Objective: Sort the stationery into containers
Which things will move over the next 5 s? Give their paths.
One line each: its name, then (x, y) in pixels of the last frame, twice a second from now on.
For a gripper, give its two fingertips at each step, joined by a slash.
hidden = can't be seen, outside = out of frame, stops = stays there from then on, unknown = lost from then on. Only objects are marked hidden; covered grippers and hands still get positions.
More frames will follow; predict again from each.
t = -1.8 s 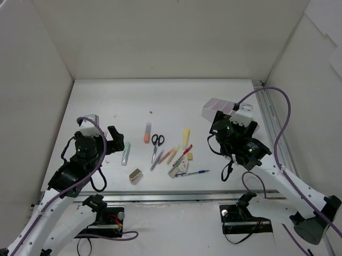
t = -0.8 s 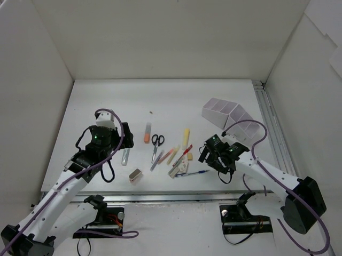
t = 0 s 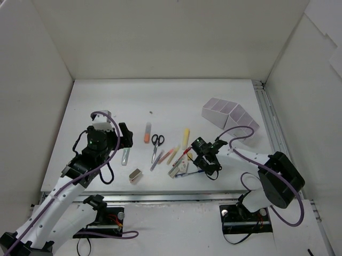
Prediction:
blue ballpoint pen: (192, 173) (194, 178) (187, 151) (183, 143) (180, 136) (178, 133) (178, 134) (179, 135) (194, 135) (204, 141) (210, 144)
robot's left gripper: (112, 134)/(131, 132) (111, 136)/(130, 134) (138, 138)/(153, 144) (167, 146)/(177, 157) (175, 147)/(176, 148) (176, 146)/(176, 146) (177, 145)/(178, 146) (176, 140)/(181, 146) (151, 138)/(161, 141) (156, 146)/(160, 146) (158, 149)/(160, 149)
robot's right gripper: (199, 168)/(205, 172) (202, 168)/(203, 168) (198, 135)/(198, 135) (187, 119)/(187, 120) (184, 119)/(184, 120) (183, 118)/(184, 119) (182, 118)/(183, 118) (182, 120)/(183, 120) (198, 122)/(198, 122) (207, 131)/(208, 131) (212, 134)/(213, 134)

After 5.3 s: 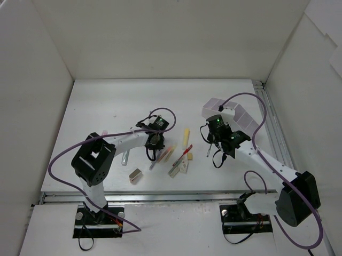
blue ballpoint pen: (211, 145) (212, 146) (212, 147) (213, 145) (207, 143) (213, 135) (215, 134) (215, 134) (215, 135) (215, 135) hidden
black-handled scissors: (157, 146) (157, 146) hidden hidden (161, 143) (160, 143) (160, 143) hidden (160, 142) hidden (161, 141)
robot's left gripper: (158, 148)/(160, 148) (159, 148)/(161, 148) (160, 147)/(164, 147) (163, 145)/(163, 145) (161, 141)/(162, 141) (161, 146)/(165, 148) (161, 143)/(165, 144) (162, 142)/(164, 143) (164, 142)/(165, 143) (165, 142)/(166, 142) (157, 160)/(157, 160)
robot's right gripper: (212, 134)/(213, 135) (213, 135)/(214, 135) (212, 136)/(213, 136) (213, 134)/(214, 134) (200, 134)/(201, 134) (210, 124)/(210, 123) (212, 122)/(212, 122) (212, 123)/(213, 123) (212, 123)/(213, 123) (209, 123)/(209, 123) (208, 122)/(209, 121)

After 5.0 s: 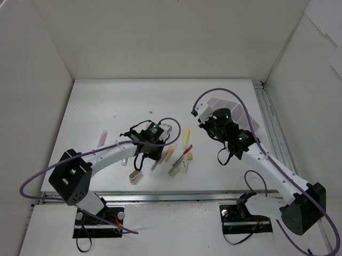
robot's left gripper: (159, 157)/(159, 158) (144, 162)/(145, 162) (143, 157)/(149, 158) (144, 158)/(145, 158) (144, 158)/(146, 158) (144, 159)/(146, 159) (144, 159)/(146, 159) (145, 160)/(146, 160) (145, 159)/(146, 159) (160, 150)/(161, 151) (153, 156)/(154, 156)
robot's right gripper: (208, 122)/(208, 122) (210, 122)/(210, 121) (210, 121)/(210, 120) (209, 120)/(210, 119) (209, 120)/(210, 119) (209, 120)/(210, 120) (209, 120)/(210, 120) (209, 120)/(209, 120) (200, 125)/(201, 125) (186, 134)/(186, 134) (180, 124)/(180, 123)

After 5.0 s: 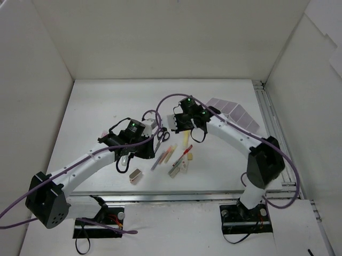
blue ballpoint pen: hidden (200, 129) (204, 136) (204, 136) (204, 136) (208, 133) (208, 133) (205, 134) hidden (181, 115) (180, 131)
robot's left gripper: (154, 156)/(154, 156) (151, 156)/(152, 157) (150, 156)/(150, 156) (146, 152)/(147, 152) (146, 152)/(146, 152) (146, 150)/(147, 150) (144, 148)/(145, 148) (141, 147)/(142, 147) (145, 148)/(146, 148) (157, 153)/(158, 153) (160, 154)/(160, 154)
robot's right gripper: (179, 125)/(179, 124) (190, 127)/(190, 126) (196, 133)/(199, 131) (205, 143)/(210, 140) (206, 145)/(210, 142) (205, 137)/(218, 127) (205, 141)/(214, 135) (208, 140)/(208, 139) (205, 120)/(205, 119) (189, 114)/(189, 113) (187, 125)/(187, 124)

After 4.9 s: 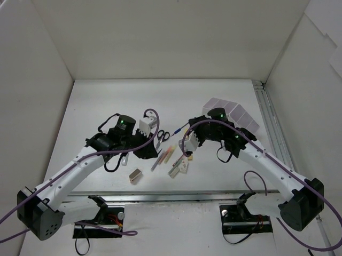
blue ballpoint pen: (182, 128) (176, 140) (174, 139) (173, 139) (172, 140) (171, 143) (170, 144) (169, 149) (165, 164) (166, 153) (168, 148)
robot's left gripper: (157, 154)/(158, 155) (162, 154)/(163, 154) (163, 156)/(164, 156) (163, 155)/(163, 156) (162, 155)/(163, 155) (162, 154)/(162, 154) (162, 153)/(163, 154) (164, 151)/(164, 152) (180, 127)/(180, 127) (152, 134)/(166, 145) (153, 148)/(164, 156)
robot's right gripper: (189, 123)/(189, 122) (183, 131)/(183, 131) (181, 130)/(181, 130) (180, 131)/(180, 130) (179, 132)/(179, 132) (177, 135)/(177, 134) (176, 137)/(176, 137) (179, 139)/(179, 139) (172, 157)/(171, 157) (176, 145)/(176, 145) (177, 142)/(177, 142)

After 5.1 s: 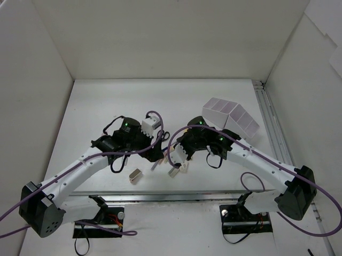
robot's left gripper: (154, 148)/(163, 156) (159, 154)/(162, 156) (162, 155)/(162, 156) (163, 155)/(164, 155) (162, 154)/(163, 154) (163, 149)/(163, 149) (162, 149)/(163, 149) (163, 150)/(164, 150) (150, 141)/(165, 147) (134, 121)/(152, 130) (129, 127)/(146, 132)
robot's right gripper: (177, 142)/(177, 142) (177, 139)/(177, 139) (177, 139)/(176, 138) (178, 138)/(178, 138) (178, 138)/(178, 138) (173, 145)/(170, 139) (172, 144)/(167, 135) (167, 143)/(163, 135) (163, 136)/(162, 135) (186, 103)/(186, 103) (200, 91)/(201, 91)

